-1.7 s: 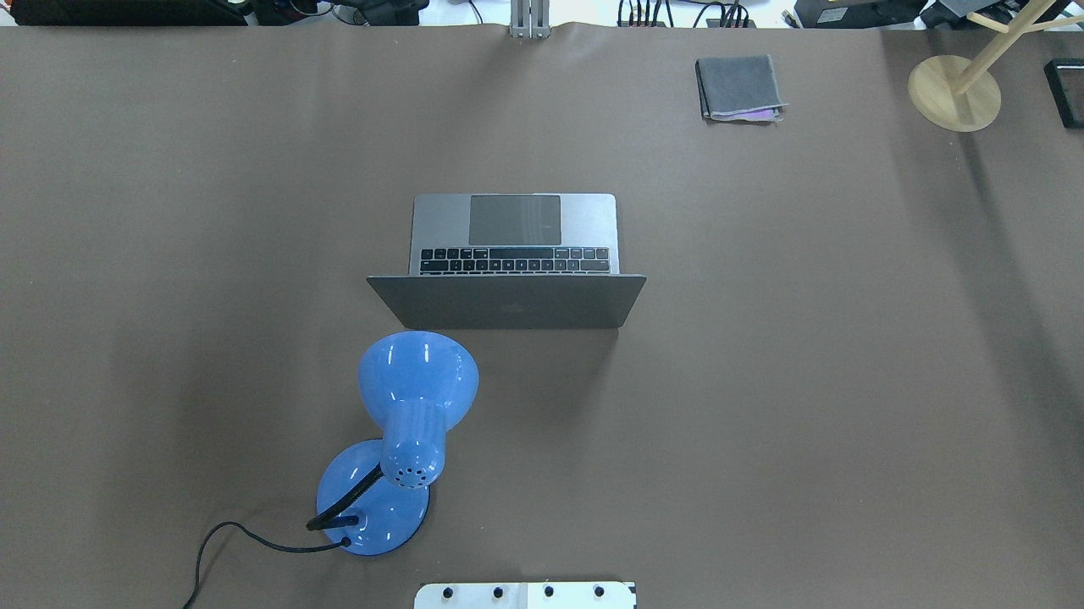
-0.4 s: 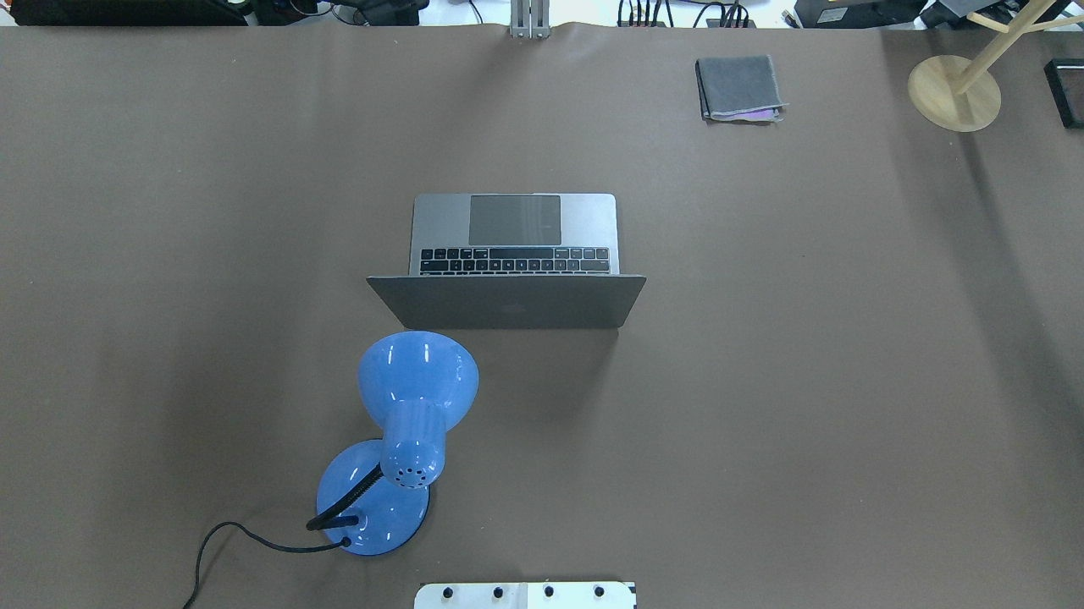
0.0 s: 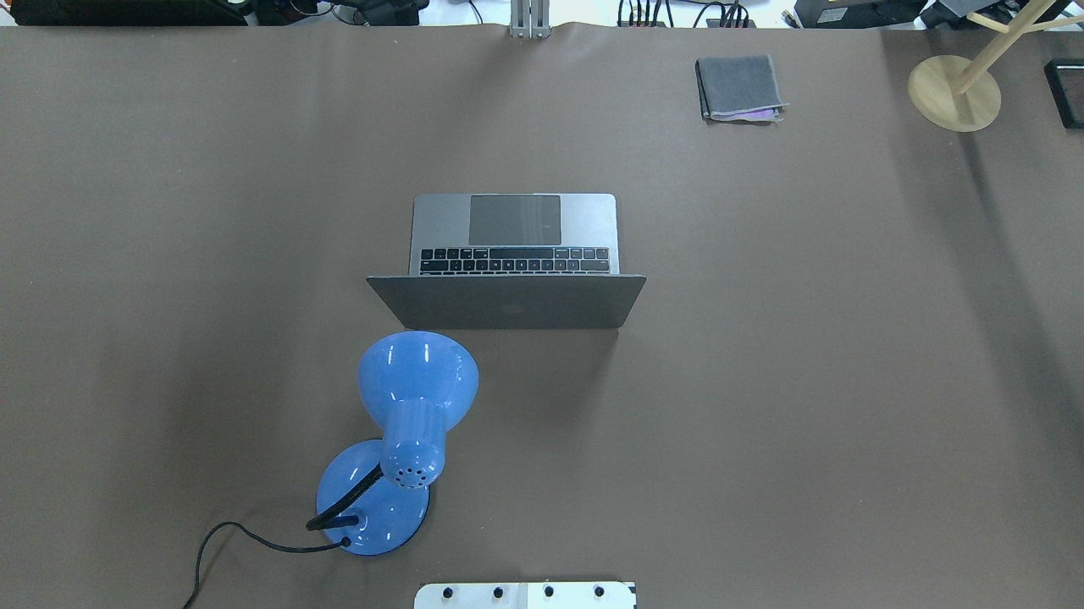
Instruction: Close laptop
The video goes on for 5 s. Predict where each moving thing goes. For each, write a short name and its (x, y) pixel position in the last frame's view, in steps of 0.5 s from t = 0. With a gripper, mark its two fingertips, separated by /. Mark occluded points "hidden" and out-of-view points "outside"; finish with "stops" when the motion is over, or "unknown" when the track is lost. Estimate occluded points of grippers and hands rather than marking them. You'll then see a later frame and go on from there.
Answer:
robot's left gripper: outside outside outside (65, 107)/(132, 87) (177, 149)/(244, 120) (250, 218)/(315, 191) (323, 251)/(335, 246) (361, 286)/(361, 286) (374, 301)/(374, 301) (390, 310)/(390, 310) (400, 316)/(400, 316)
robot's right gripper: outside outside outside (1026, 124)/outside (906, 161)/(963, 174) (805, 221)/(851, 232) (755, 292)/(755, 292) (697, 337)/(697, 337) (669, 349)/(669, 349) (634, 327)/(634, 327) (628, 314)/(628, 314)

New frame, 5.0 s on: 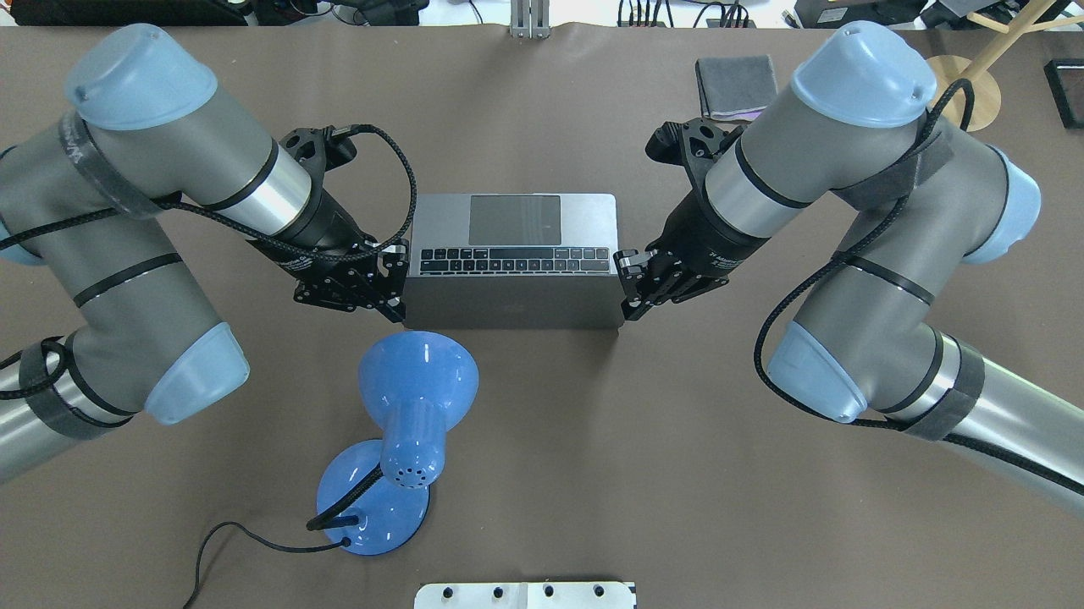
robot's left gripper: (401, 315)/(401, 315) (406, 314)/(406, 314) (430, 296)/(430, 296) (448, 244)/(448, 244) (460, 209)/(460, 209) (463, 201)/(463, 201) (469, 187)/(469, 187) (465, 185)/(465, 185) (471, 204)/(471, 204) (478, 210)/(478, 210) (482, 192)/(482, 192)
robot's right gripper: (628, 314)/(628, 314) (616, 292)/(616, 292) (623, 259)/(623, 259) (619, 242)/(619, 242) (595, 209)/(595, 209) (576, 180)/(576, 180) (561, 168)/(561, 168) (552, 185)/(552, 185) (548, 200)/(548, 200) (549, 197)/(549, 197) (557, 152)/(557, 152)

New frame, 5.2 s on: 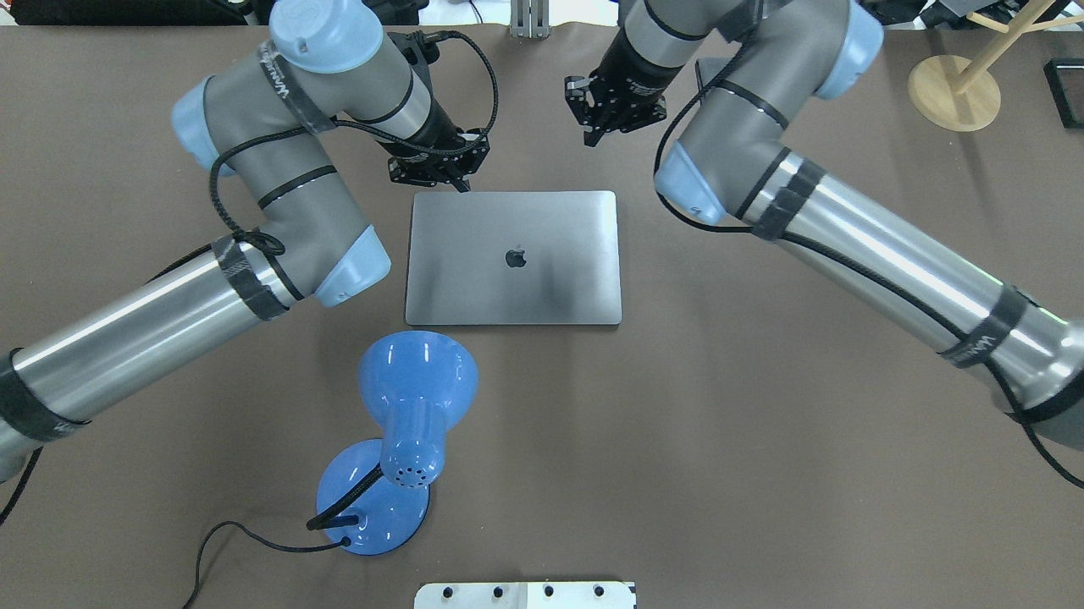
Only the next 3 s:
robot's left gripper: (464, 187)/(464, 186) (317, 157)/(360, 143) (93, 106)/(179, 100) outside/(22, 139) outside outside outside
robot's right gripper: (589, 142)/(589, 142) (723, 97)/(761, 108) (925, 94)/(989, 88) (1067, 152)/outside outside outside outside

